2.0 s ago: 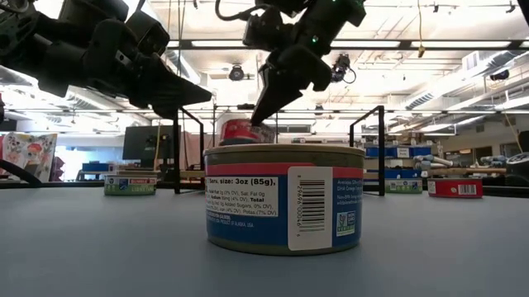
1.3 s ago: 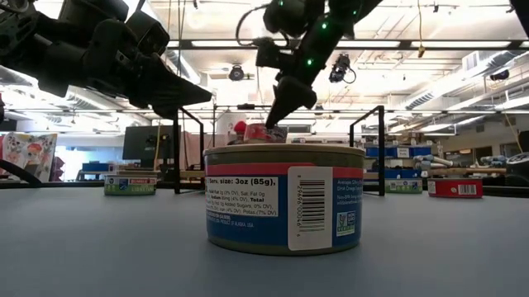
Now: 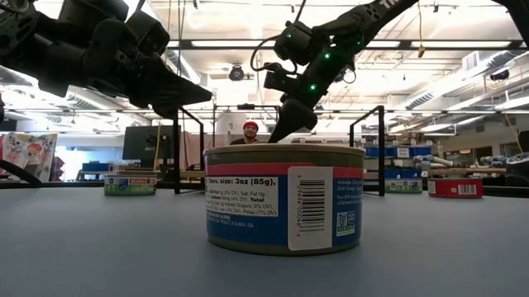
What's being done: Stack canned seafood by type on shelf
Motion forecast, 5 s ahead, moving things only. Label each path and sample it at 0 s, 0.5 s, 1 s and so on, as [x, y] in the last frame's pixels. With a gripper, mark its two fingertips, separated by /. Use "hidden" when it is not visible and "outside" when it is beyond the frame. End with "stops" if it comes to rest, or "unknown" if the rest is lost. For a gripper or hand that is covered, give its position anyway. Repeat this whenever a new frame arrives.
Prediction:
robot's left gripper: [209, 95]/[209, 95] [209, 96]/[209, 96] [209, 97]/[209, 97] [209, 96]/[209, 96] [229, 95]/[229, 95] [254, 110]/[254, 110] [273, 137]/[273, 137] [279, 152]/[279, 152] [286, 147]/[286, 147] [259, 88]/[259, 88] [194, 75]/[194, 75]
robot's right gripper: [270, 142]/[270, 142] [272, 143]/[272, 141] [270, 119]/[270, 116] [266, 121]/[266, 121] [270, 110]/[270, 110] [330, 100]/[330, 100] [342, 97]/[342, 97] [347, 98]/[347, 98] [346, 97]/[346, 97] [337, 84]/[337, 84] [332, 92]/[332, 92]

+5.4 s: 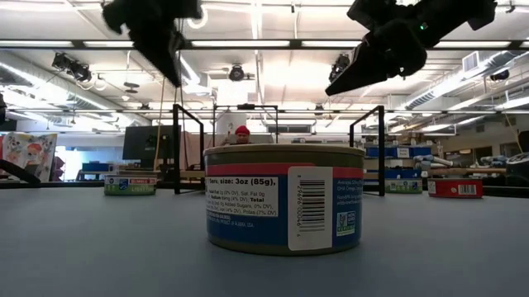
blue and pink salmon can: [139, 181] [139, 181] [139, 181] [139, 181] [139, 181] [142, 181] [145, 181] [147, 181] [149, 181] [143, 173] [140, 147]
robot's left gripper: [179, 86]/[179, 86] [145, 111]/[145, 111] [124, 139]/[124, 139] [119, 148]/[119, 148] [124, 173]/[124, 173] [127, 173]/[125, 174] [141, 168]/[139, 170] [140, 173]/[138, 176] [144, 176]/[144, 176] [138, 166]/[138, 166] [138, 139]/[138, 139]
robot's right gripper: [327, 94]/[327, 94] [334, 107]/[334, 107] stops

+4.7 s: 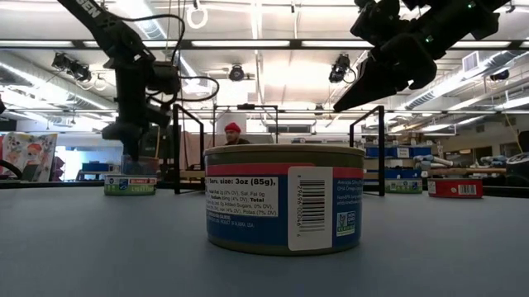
blue and pink salmon can: [141, 167] [139, 134] [156, 104] [177, 80] [214, 78] [225, 106] [222, 135] [222, 155] hidden hidden hidden
robot's left gripper: [136, 159]/[136, 159] [137, 126]/[137, 126] [150, 92]/[150, 92] [175, 72]/[175, 72] [210, 69]/[210, 69] [220, 95]/[220, 95] [218, 125]/[218, 125] [219, 145]/[219, 145] [220, 154]/[220, 154] [218, 151]/[218, 152] [236, 125]/[235, 127]

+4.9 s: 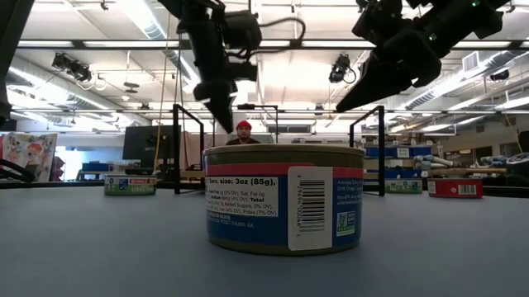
robot's left gripper: [231, 131]/[230, 133] [255, 100]/[256, 100] [249, 102]/[250, 103] [244, 101]/[245, 101] [243, 102]/[245, 102] [242, 110]/[243, 109] stops
robot's right gripper: [338, 110]/[338, 110] [351, 92]/[351, 92] [380, 118]/[380, 118] [409, 123]/[410, 123] [416, 140]/[416, 140] [417, 160]/[417, 160] [410, 160]/[413, 161] [404, 169]/[413, 170] [413, 176]/[414, 176] [431, 184]/[432, 183] [411, 174]/[413, 174]

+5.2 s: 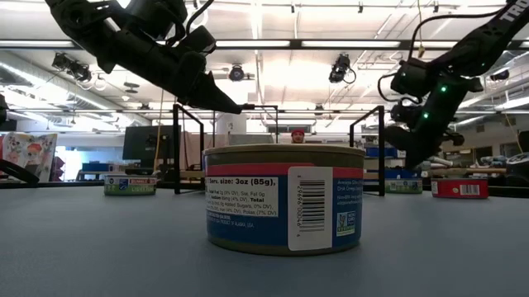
green tuna can: [403, 186] [403, 186] [422, 186] [430, 188] [439, 189] [444, 190] [436, 191] [436, 191] [432, 191] [403, 180] [361, 164]
red seafood can: [460, 188] [460, 188] [460, 188] [477, 190] [494, 191] [509, 192] stops
robot's right gripper: [406, 169]/[406, 169] [406, 179]/[406, 179] [430, 182]/[430, 182] [442, 181]/[442, 181] [452, 184]/[452, 184] [462, 184]/[462, 184] [422, 147]/[420, 150] [439, 173]/[430, 169] [433, 193]/[428, 188] [412, 168]/[412, 168] [360, 135]/[360, 135]

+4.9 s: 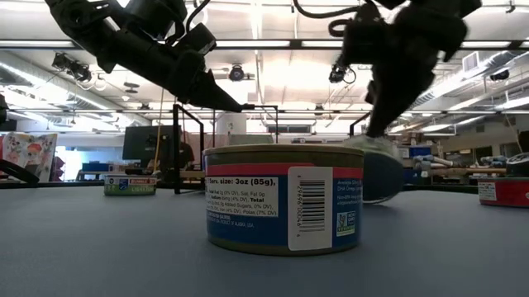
green tuna can: [369, 169] [329, 145] [322, 136] [321, 158] hidden hidden hidden hidden hidden hidden hidden
robot's right gripper: [371, 136]/[371, 137] [331, 122]/[331, 122] [323, 115]/[323, 115] [324, 138]/[324, 138] [332, 157]/[332, 156] [325, 160]/[325, 160] [319, 143]/[319, 143] [354, 99]/[354, 100] [448, 113]/[451, 115] [488, 158]/[491, 152] [489, 178]/[493, 172]

